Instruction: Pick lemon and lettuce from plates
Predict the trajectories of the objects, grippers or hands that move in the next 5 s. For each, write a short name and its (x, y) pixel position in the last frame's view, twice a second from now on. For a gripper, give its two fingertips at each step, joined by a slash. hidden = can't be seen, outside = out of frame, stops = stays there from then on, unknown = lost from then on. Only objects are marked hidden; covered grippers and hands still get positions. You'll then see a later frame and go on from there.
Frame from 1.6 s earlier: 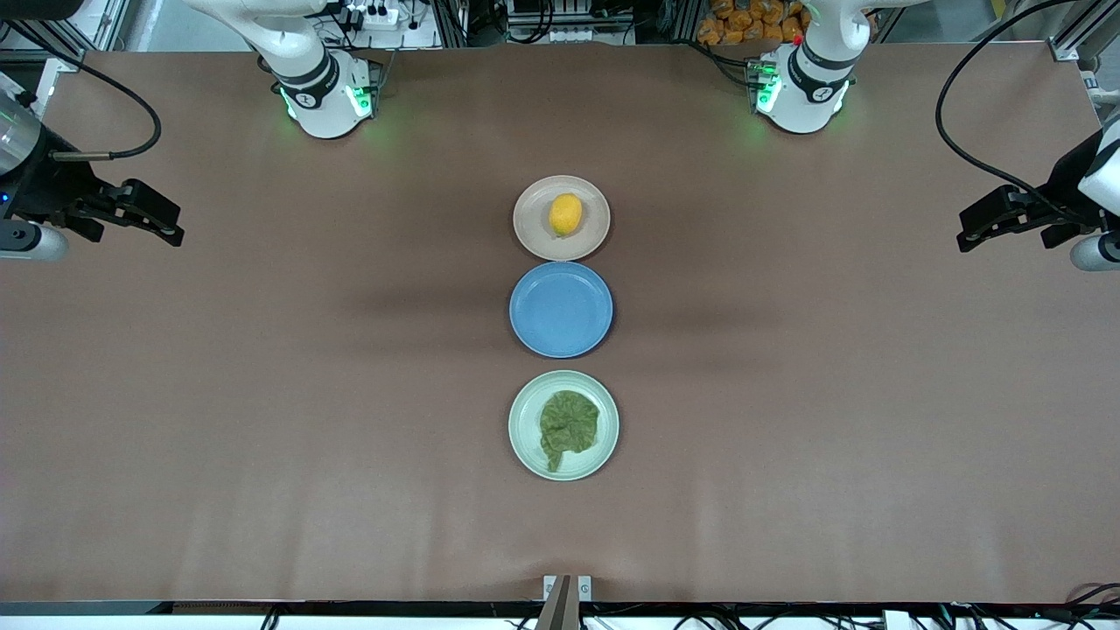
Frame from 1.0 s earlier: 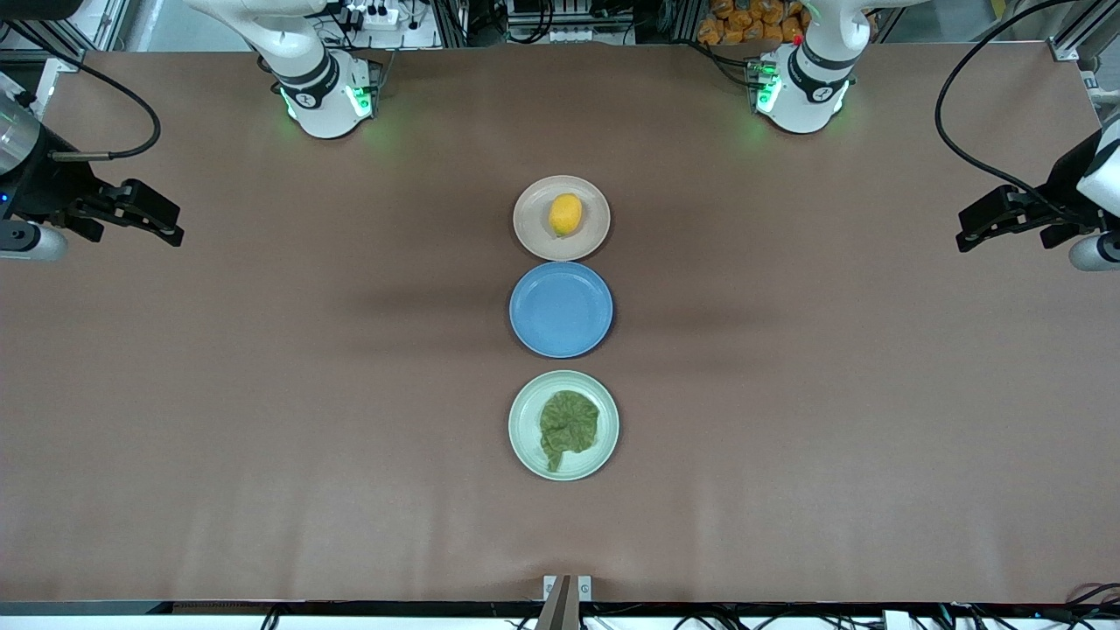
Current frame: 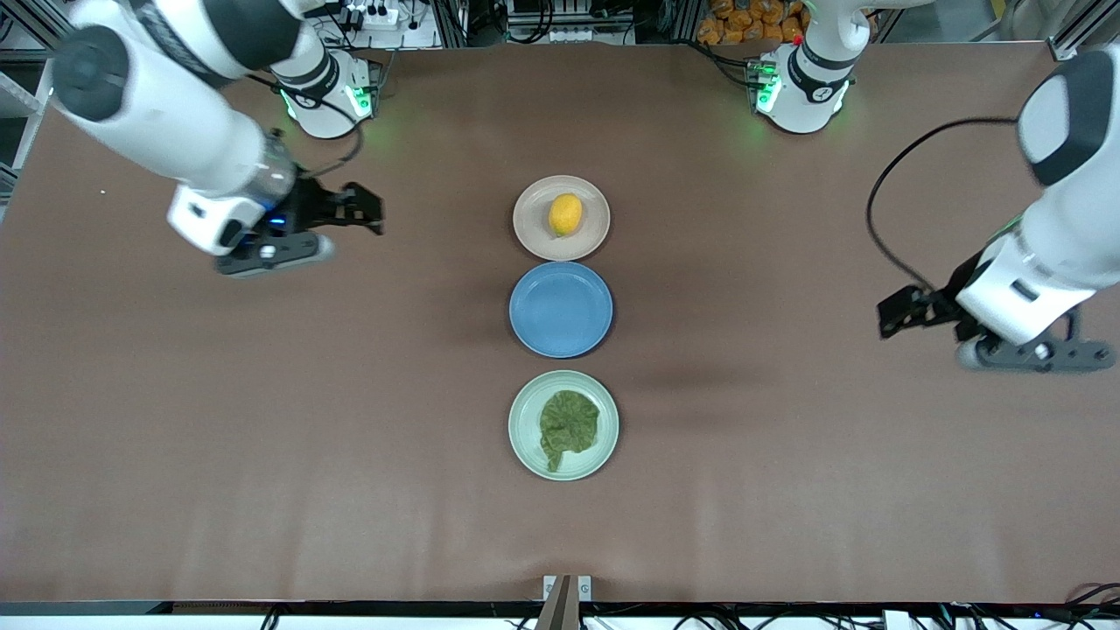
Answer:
yellow lemon: (565, 215) (565, 215) (565, 215) (565, 215) (565, 215) (565, 215) (565, 215) (565, 216) (559, 221) (537, 241) (480, 273)
robot's left gripper: (885, 332)/(955, 334) (817, 386)/(881, 392) (736, 409)/(795, 421) (676, 419)/(731, 435) (609, 425)/(660, 447) (581, 424)/(628, 450) (557, 416)/(600, 444) (545, 406)/(586, 434) (547, 405)/(588, 432) (546, 401)/(585, 427) (553, 408)/(584, 429)
robot's right gripper: (316, 242)/(375, 229) (425, 225)/(479, 222) (505, 216)/(553, 222) (533, 206)/(577, 213) (545, 209)/(587, 216) (540, 211)/(582, 218) (546, 209)/(580, 213) (550, 211)/(577, 214) (544, 218)/(572, 222) (524, 233)/(554, 239) (463, 265)/(495, 271)

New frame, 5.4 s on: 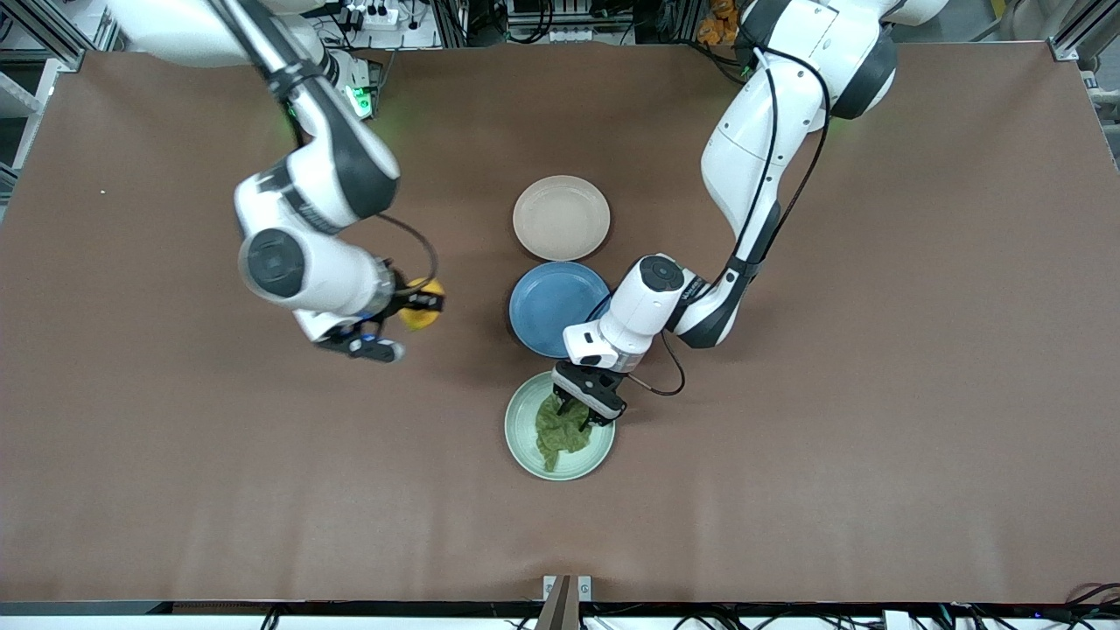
yellow lemon: (420, 303) (349, 330) (339, 335) (342, 336) stops
green lettuce leaf: (562, 429) (565, 433) (581, 429) (601, 424) (674, 422) (775, 422) (812, 404) (821, 395) stops
robot's left gripper: (558, 414)/(579, 428) (574, 427)/(578, 429) (579, 424)/(580, 424) (597, 404)/(598, 405) (697, 412)/(698, 413) (797, 412)/(798, 413) (813, 390)/(814, 391) (822, 383)/(823, 384) (800, 376)/(824, 379) (799, 386)/(853, 393) (826, 389)/(888, 397)
robot's right gripper: (401, 299)/(433, 305) (323, 330)/(354, 334) (322, 335)/(352, 339) (325, 334)/(355, 338) (327, 335)/(357, 339) (319, 335)/(347, 340) (301, 335)/(345, 343) (264, 338)/(312, 348) (213, 330)/(267, 341) (158, 293)/(218, 306) (139, 261)/(208, 270)

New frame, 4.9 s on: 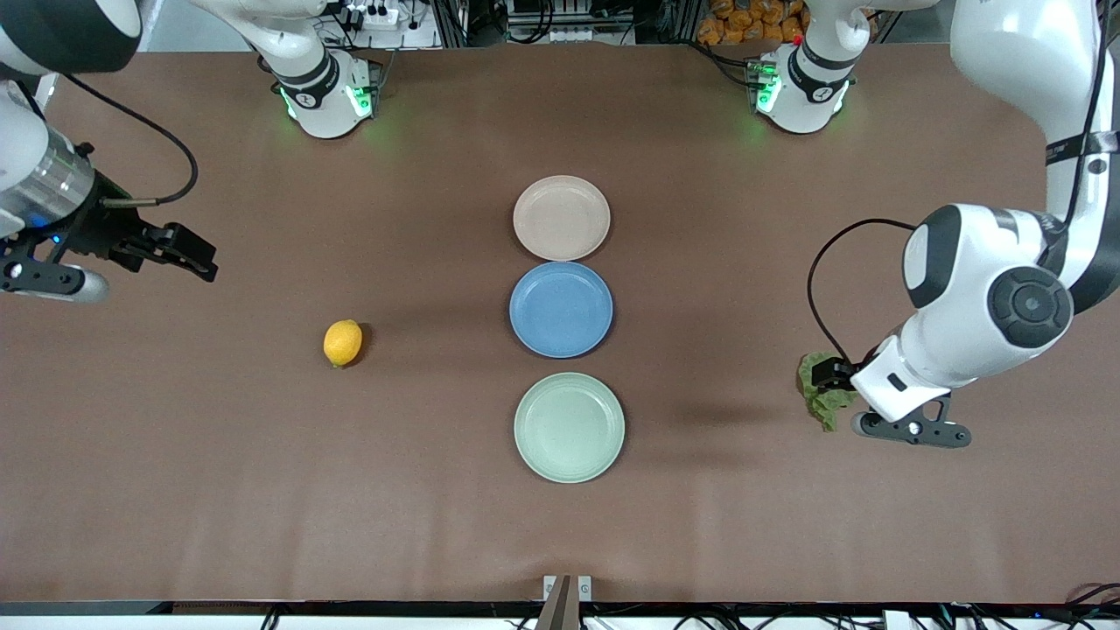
robot's left gripper: (821, 389)/(882, 397) (856, 359)/(923, 366) (909, 301)/(986, 306) (920, 280)/(996, 277) (942, 265)/(1021, 262) (949, 260)/(1028, 258) (954, 257)/(1031, 254) (954, 254)/(1031, 251) (947, 246)/(1023, 244) (949, 241)/(1026, 239) (956, 241)/(1032, 237)
robot's right gripper: (143, 265)/(211, 274) (127, 254)/(199, 260) (123, 253)/(197, 254) (115, 255)/(190, 253) (112, 255)/(187, 254) (114, 255)/(189, 254) (113, 255)/(188, 254) (111, 255)/(185, 255) stops

